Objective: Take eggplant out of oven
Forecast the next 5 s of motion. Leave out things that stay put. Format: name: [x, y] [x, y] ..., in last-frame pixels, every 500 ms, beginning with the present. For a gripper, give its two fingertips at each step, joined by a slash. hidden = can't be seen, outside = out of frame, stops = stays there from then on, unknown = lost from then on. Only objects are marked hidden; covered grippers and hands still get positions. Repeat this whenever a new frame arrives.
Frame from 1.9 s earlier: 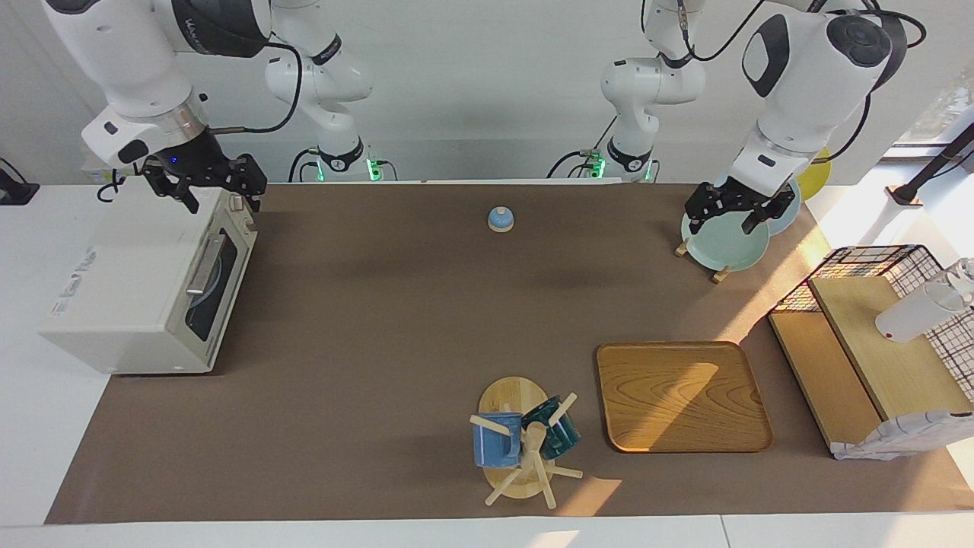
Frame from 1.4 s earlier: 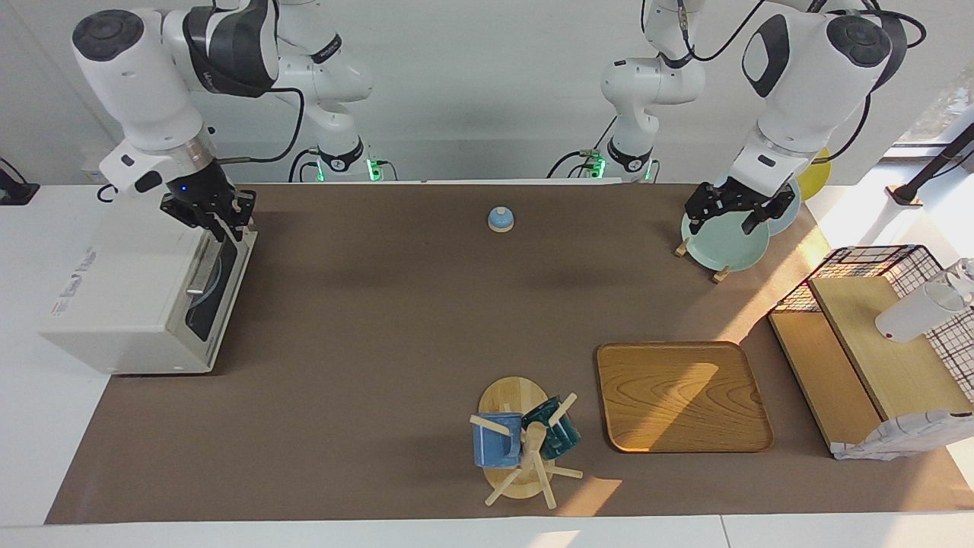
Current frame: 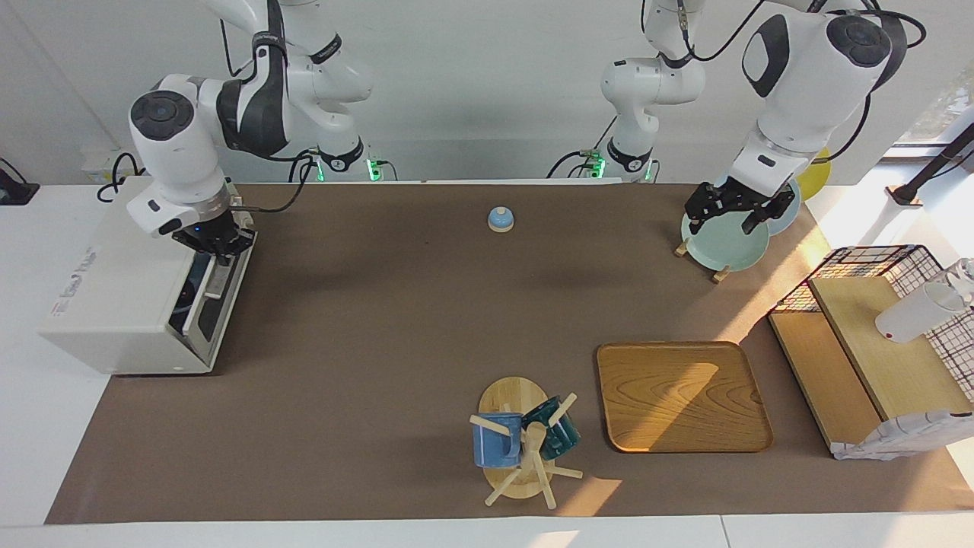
oven door with glass window: [225, 285] [249, 297] [260, 304] stops
light blue plate: [198, 283] [204, 282] [210, 282] [213, 282] [215, 283] [219, 283] [221, 283] [222, 283] [252, 283] [340, 282] [449, 285]
dark purple eggplant: hidden [205, 276] [212, 276] [217, 276] [220, 277] [222, 279] [222, 279] [224, 278] [249, 279] [323, 283] [436, 284]
robot's right gripper: [223, 257]/[223, 257] [285, 286]/[285, 286] [302, 301]/[302, 301] [307, 308]/[308, 308] [301, 306]/[319, 307] [264, 266]/[296, 269] [251, 272]/[280, 274] [257, 275]/[275, 276] [297, 268]/[299, 268] [437, 270]/[438, 270] [528, 290]/[529, 290]

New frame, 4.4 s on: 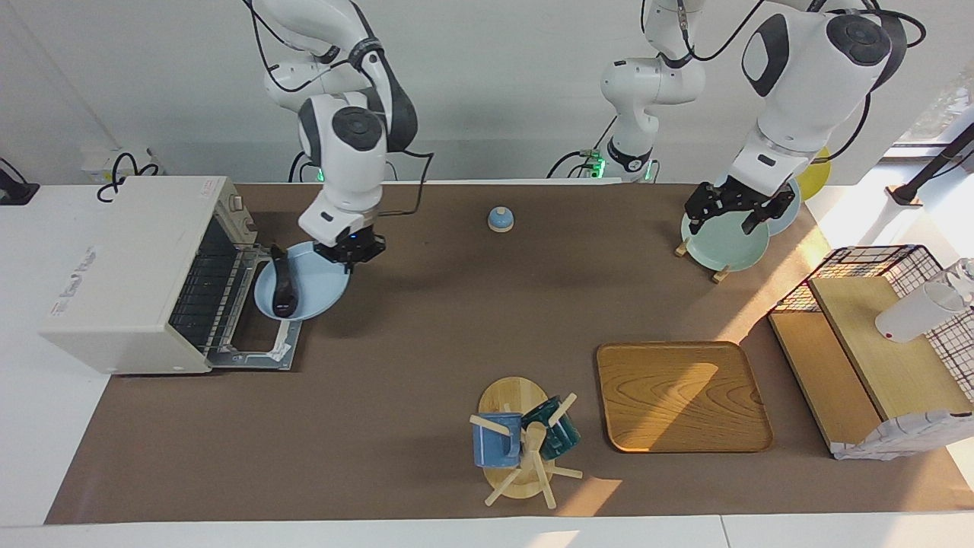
oven door with glass window: [265, 307] [265, 307] [265, 307] [265, 307] [265, 307] [265, 307] [265, 307] [259, 303] [236, 289] [226, 284] [223, 282]
light blue plate: [301, 282] [444, 285] [464, 286] [483, 288] [501, 289] stops
dark purple eggplant: [283, 283] [429, 283] [455, 285] [481, 287] [504, 289] [503, 289] [498, 289] [498, 289] [499, 293] [515, 296] [582, 322]
robot's left gripper: [697, 231]/[746, 230] [703, 234]/[752, 233] [720, 238]/[769, 236] [723, 243]/[773, 241] [664, 272]/[712, 276] [571, 285]/[617, 295] [492, 282]/[532, 295] [482, 285]/[519, 297] [487, 290]/[512, 297] [505, 292]/[518, 295] [588, 321]/[603, 322]
robot's right gripper: [400, 269]/[402, 269] [513, 287]/[514, 287] [538, 291]/[542, 292] [511, 288]/[522, 291] [374, 293]/[374, 293] [317, 313]/[318, 313] [313, 314]/[313, 314] [302, 306]/[302, 306] [238, 267]/[238, 267] [217, 261]/[218, 261] [216, 257]/[219, 257]

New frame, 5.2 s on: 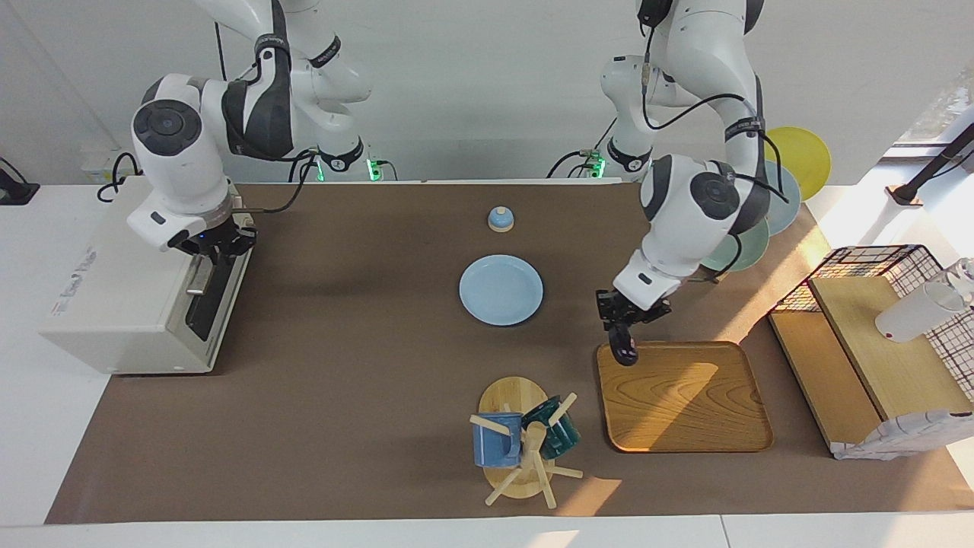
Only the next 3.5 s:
dark purple eggplant: [619, 336] [677, 389] stops
robot's left gripper: [639, 344]/[653, 344] [667, 385]/[681, 384] [669, 388]/[683, 388] [663, 384]/[706, 384] [692, 339]/[740, 339] [708, 267]/[757, 267] [692, 239]/[738, 236] [703, 210]/[753, 210]
robot's right gripper: [216, 250]/[240, 250] [206, 236]/[261, 235] [244, 233]/[297, 231] [238, 231]/[292, 231] [235, 226]/[289, 226] [220, 220]/[275, 222] [202, 206]/[258, 209] [202, 205]/[258, 208]

